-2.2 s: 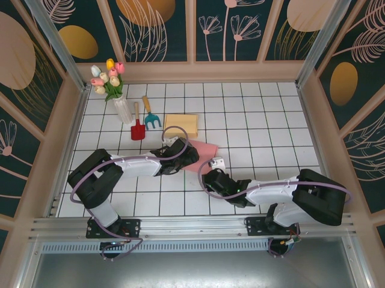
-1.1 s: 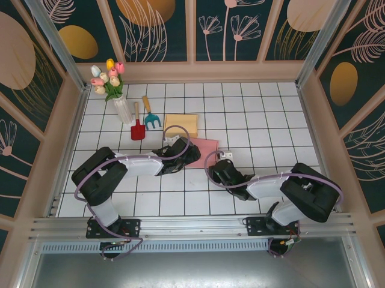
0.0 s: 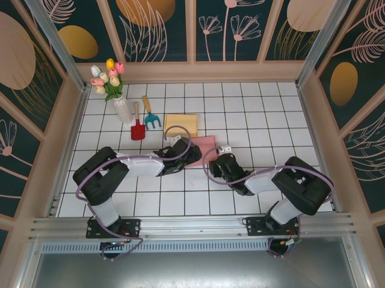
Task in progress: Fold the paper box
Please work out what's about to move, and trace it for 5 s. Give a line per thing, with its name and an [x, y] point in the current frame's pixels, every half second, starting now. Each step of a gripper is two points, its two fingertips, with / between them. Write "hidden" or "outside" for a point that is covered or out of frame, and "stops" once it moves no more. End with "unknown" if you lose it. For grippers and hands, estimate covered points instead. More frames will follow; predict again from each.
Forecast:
pink paper box: [199, 152] [199, 153] [199, 153] [199, 154] [199, 154] [201, 153] [204, 156] [206, 162] stops
robot's left gripper: [183, 159]/[197, 154] [187, 168]/[202, 164] [180, 167]/[197, 163] [183, 137]/[201, 137] [189, 139]/[205, 141] [198, 138]/[211, 139] [198, 146]/[212, 146] [186, 152]/[200, 150] [185, 166]/[199, 164] [192, 169]/[205, 166] [182, 160]/[196, 156]
robot's right gripper: [213, 161]/[219, 160] [217, 155]/[224, 155] [219, 154]/[225, 154] [223, 156]/[223, 156] [223, 157]/[223, 157] [223, 152]/[223, 152] [224, 149]/[224, 149] [228, 160]/[228, 160] [222, 176]/[222, 176] [214, 179]/[214, 179] [213, 173]/[215, 173]

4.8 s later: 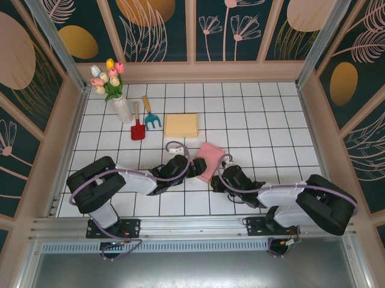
pink paper box: [207, 162] [204, 160] [204, 160] [205, 158] [212, 150] [230, 133] [225, 127] stops
robot's left gripper: [190, 166]/[204, 163] [174, 164]/[187, 160] [187, 178]/[200, 174] [194, 173]/[206, 169] [198, 162]/[211, 157] [209, 135]/[224, 132] [207, 124]/[222, 121] [205, 122]/[221, 119] [195, 122]/[212, 118] [124, 128]/[147, 122] [85, 154]/[106, 141]
robot's right gripper: [212, 180]/[212, 180] [210, 158]/[226, 158] [207, 143]/[220, 137] [206, 148]/[215, 143] [217, 142]/[224, 140] [234, 128]/[242, 128] [233, 125]/[241, 125] [231, 125]/[241, 125] [243, 118]/[256, 120] [262, 129]/[282, 135] [260, 132]/[280, 135]

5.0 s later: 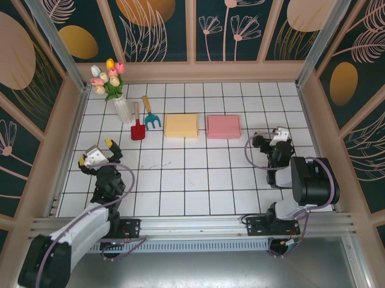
robot's left gripper: [85, 154]/[106, 141] [89, 144]/[111, 135] [98, 133]/[119, 128] [103, 131]/[124, 128] stops

